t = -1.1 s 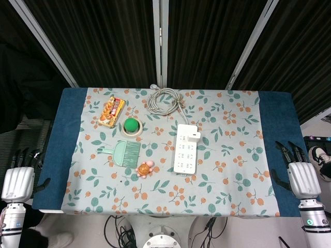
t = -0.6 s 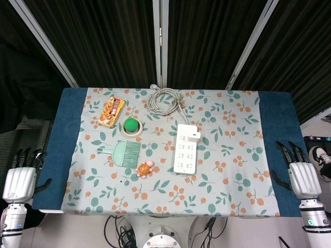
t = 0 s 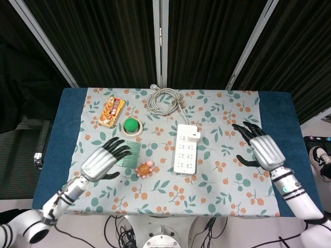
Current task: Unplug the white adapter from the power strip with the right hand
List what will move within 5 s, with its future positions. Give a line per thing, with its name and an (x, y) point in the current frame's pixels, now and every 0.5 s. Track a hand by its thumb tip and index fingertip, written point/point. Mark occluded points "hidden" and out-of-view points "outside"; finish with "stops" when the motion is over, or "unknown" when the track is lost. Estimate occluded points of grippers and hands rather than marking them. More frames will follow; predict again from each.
white adapter: (194, 136) (194, 136) (194, 136) (194, 136) (194, 136) (194, 136) (194, 136) (195, 136) (196, 135) (197, 134) (211, 148)
left hand: (119, 173)/(131, 153) (156, 178)/(173, 164) (166, 180)/(183, 168) (169, 181)/(186, 169) (170, 181)/(187, 168) (171, 181)/(189, 168) (171, 180)/(188, 167) (171, 179)/(187, 166) (170, 179)/(187, 165) (170, 179)/(186, 165) (162, 173)/(177, 157)
right hand: (237, 156)/(232, 125) (204, 143)/(194, 116) (192, 142)/(181, 118) (193, 142)/(182, 122) (194, 142)/(185, 126) (193, 143)/(187, 132) (193, 141)/(187, 134) (192, 140)/(188, 135) (194, 139)/(189, 133) (195, 136)/(191, 130) (210, 150)/(205, 144)

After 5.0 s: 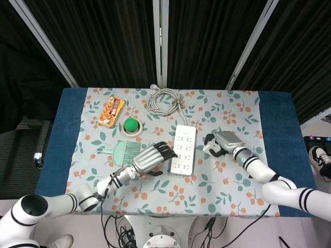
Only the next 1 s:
white adapter: (211, 148) (221, 168) (221, 168)
left hand: (162, 173)/(177, 157) (124, 149)/(130, 127) (56, 158)/(51, 134)
right hand: (210, 150)/(205, 144) (217, 151)/(210, 128) (260, 150)/(262, 122)

